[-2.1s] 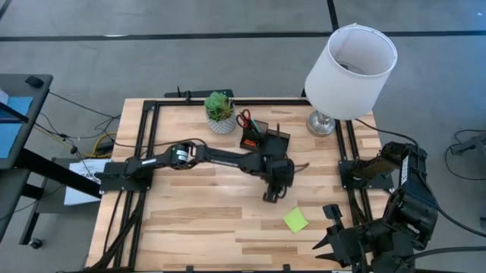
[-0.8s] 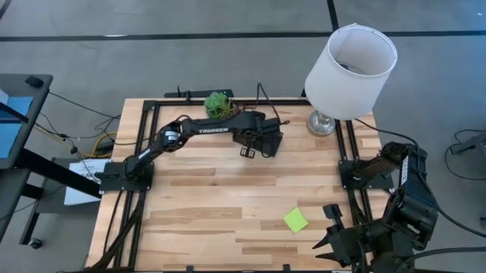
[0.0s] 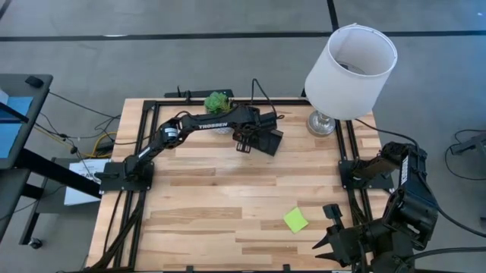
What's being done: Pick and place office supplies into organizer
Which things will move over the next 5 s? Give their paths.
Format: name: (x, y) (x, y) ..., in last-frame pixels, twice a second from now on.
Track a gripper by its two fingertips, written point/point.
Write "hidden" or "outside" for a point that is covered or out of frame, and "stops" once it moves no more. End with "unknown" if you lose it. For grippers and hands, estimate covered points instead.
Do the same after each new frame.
robot's left gripper: (248, 128)/(247, 136) (249, 135)/(247, 145) (273, 184)/(270, 192) (298, 206)/(293, 217) (291, 199)/(286, 208) (271, 196)/(264, 204) (243, 165)/(234, 179) (224, 163)/(218, 178) (226, 172)/(219, 188) (227, 170)/(221, 186) (228, 169)/(222, 184)
robot's right gripper: (316, 256)/(314, 249) (316, 255)/(314, 249) (316, 256)/(313, 249) (318, 259)/(316, 253) (322, 237)/(324, 233) (313, 224)/(317, 222) (321, 204)/(325, 202) (307, 207)/(310, 205) (301, 219)/(305, 217) stops

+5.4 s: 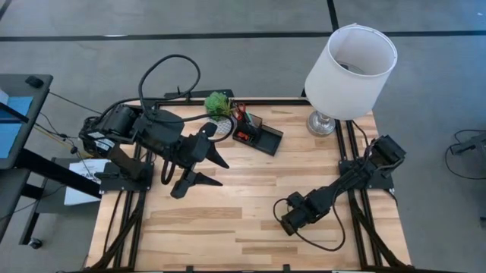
green sticky note pad: (294, 218) (289, 212) (277, 170) (269, 133) (268, 138) (267, 143) stops
robot's left gripper: (228, 169)/(222, 184) (228, 169)/(222, 184) (228, 169)/(222, 184) (228, 169)/(221, 185) (227, 169)/(221, 185) (216, 163)/(210, 178) (162, 132)/(160, 146) (176, 152)/(176, 164) (177, 163)/(173, 175) (180, 165)/(177, 176) (188, 174)/(186, 186)
robot's right gripper: (301, 221)/(302, 220) (298, 214)/(298, 214) (286, 171)/(286, 171) (277, 135)/(277, 135) (275, 142)/(277, 141) (272, 142)/(275, 140) (299, 139)/(301, 135) (307, 162)/(307, 157) (314, 163)/(314, 158) (311, 174)/(310, 170) (311, 172)/(310, 168)

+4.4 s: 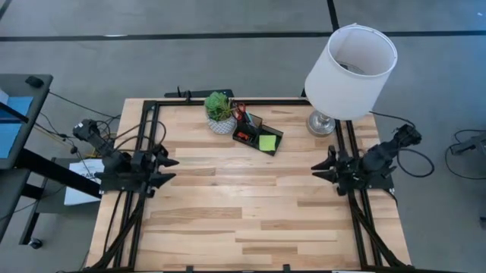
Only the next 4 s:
robot's left gripper: (179, 164)/(176, 175) (187, 174)/(186, 185) stops

